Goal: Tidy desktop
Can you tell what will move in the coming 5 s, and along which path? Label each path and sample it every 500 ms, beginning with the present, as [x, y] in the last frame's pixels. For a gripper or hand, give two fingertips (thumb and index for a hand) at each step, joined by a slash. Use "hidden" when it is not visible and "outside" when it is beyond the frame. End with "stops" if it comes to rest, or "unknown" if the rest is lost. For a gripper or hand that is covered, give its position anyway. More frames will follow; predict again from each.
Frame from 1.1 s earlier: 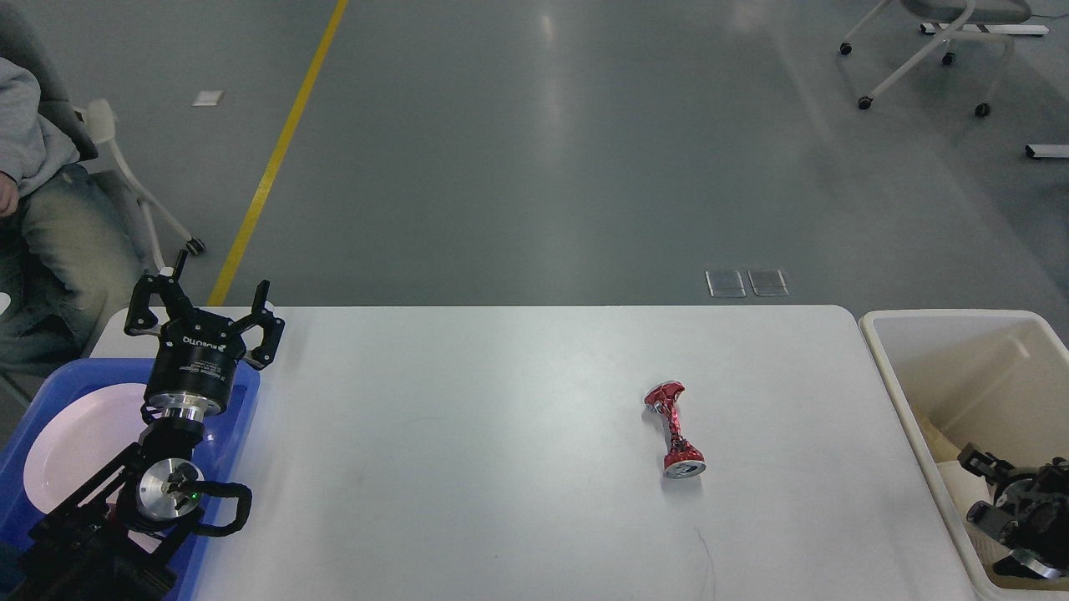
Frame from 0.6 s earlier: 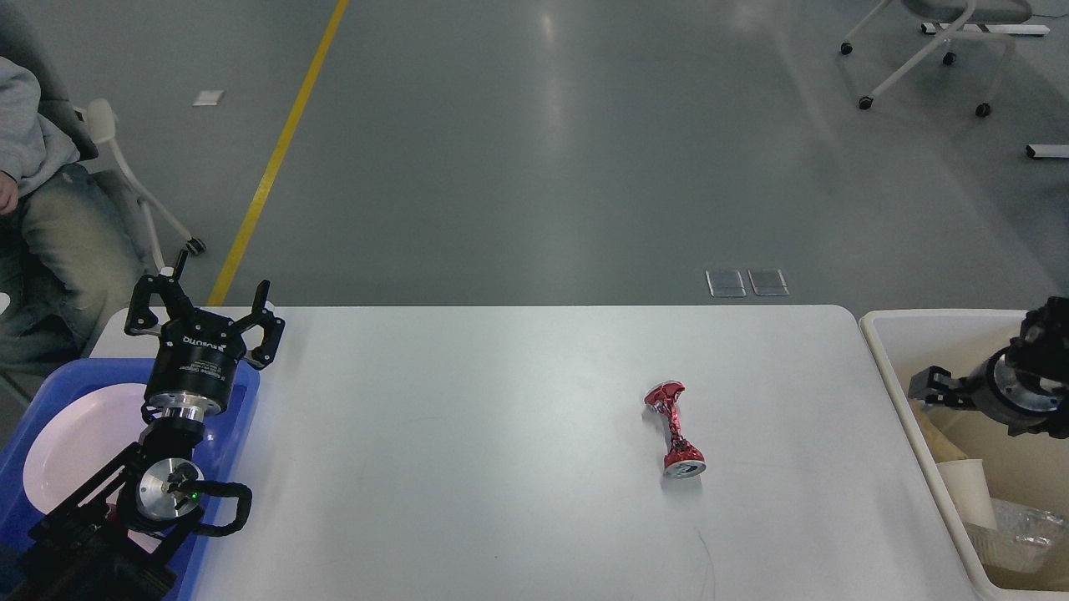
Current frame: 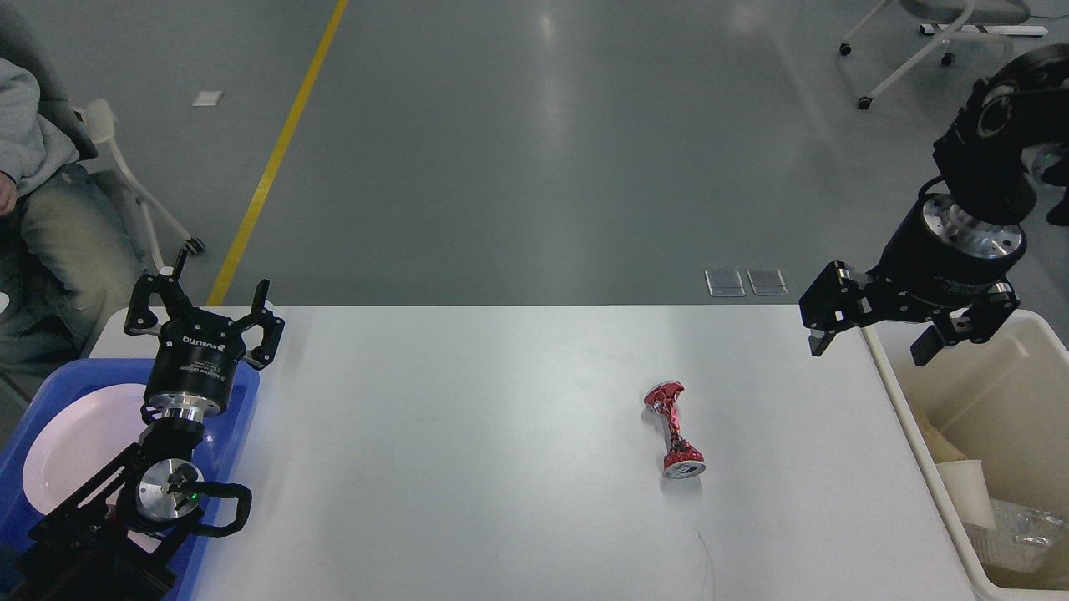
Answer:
crushed red can: [675, 429] [675, 429] [675, 429] [675, 429] [675, 429] [675, 429] [675, 429] [684, 425] [711, 414] [799, 375] [911, 331]
seated person's hand: [15, 202]/[3, 215] [18, 202]/[7, 217] [17, 202]/[5, 217] [14, 199]/[4, 213] [13, 199]/[3, 212] [13, 199]/[3, 212] [13, 199]/[3, 212] [13, 199]/[3, 212] [14, 199]/[4, 212] [18, 199]/[8, 214] [17, 177]/[5, 191]
robot's right gripper: [813, 347]/[908, 355] [754, 330]/[861, 334] [750, 316]/[851, 325] [671, 393]/[744, 396] [644, 418]/[707, 420] [663, 425]/[706, 422] [677, 438]/[677, 438] [680, 429]/[680, 429] [700, 429]/[700, 429] [798, 385]/[798, 385] [887, 352]/[887, 352]

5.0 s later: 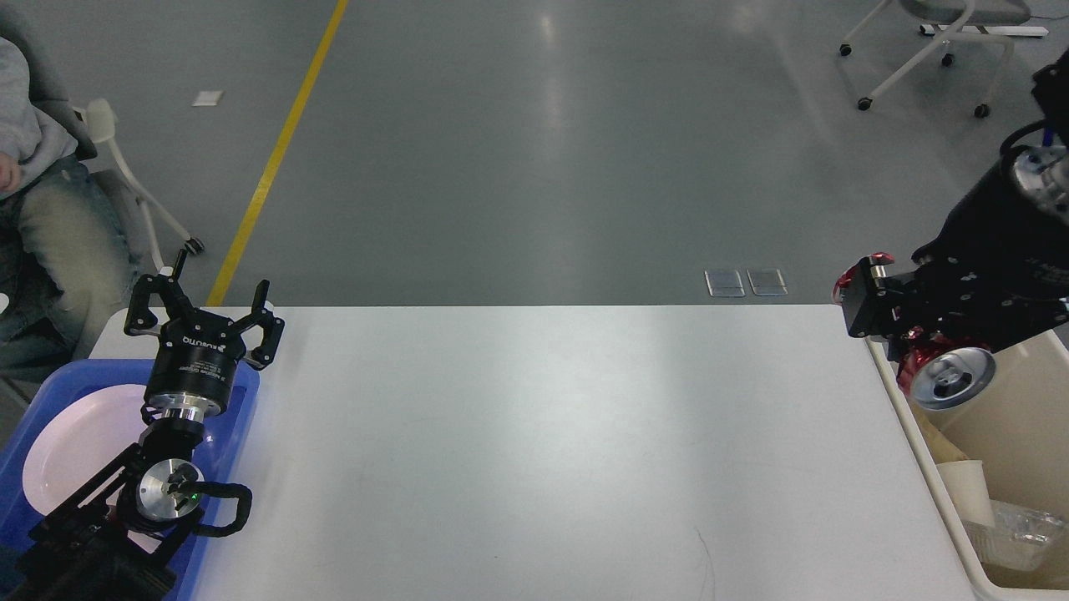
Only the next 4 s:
crushed red can: [914, 331] [982, 317] [1065, 377] [1066, 462] [1056, 472] [980, 508] hidden hidden hidden
seated person's hand: [17, 177]/[5, 190] [17, 182]/[5, 195] [25, 189]/[15, 204] [32, 194]/[22, 209] [32, 194]/[23, 209] [38, 195]/[30, 210] [53, 187]/[48, 200] [110, 167]/[122, 171] [89, 157]/[117, 159]
robot's right gripper: [891, 351]/[891, 351] [971, 332]/[971, 332] outside outside [1012, 454]/outside [1021, 450]/outside [1057, 293]/[1067, 360] [892, 180]/[849, 240] [864, 244]/[803, 285]

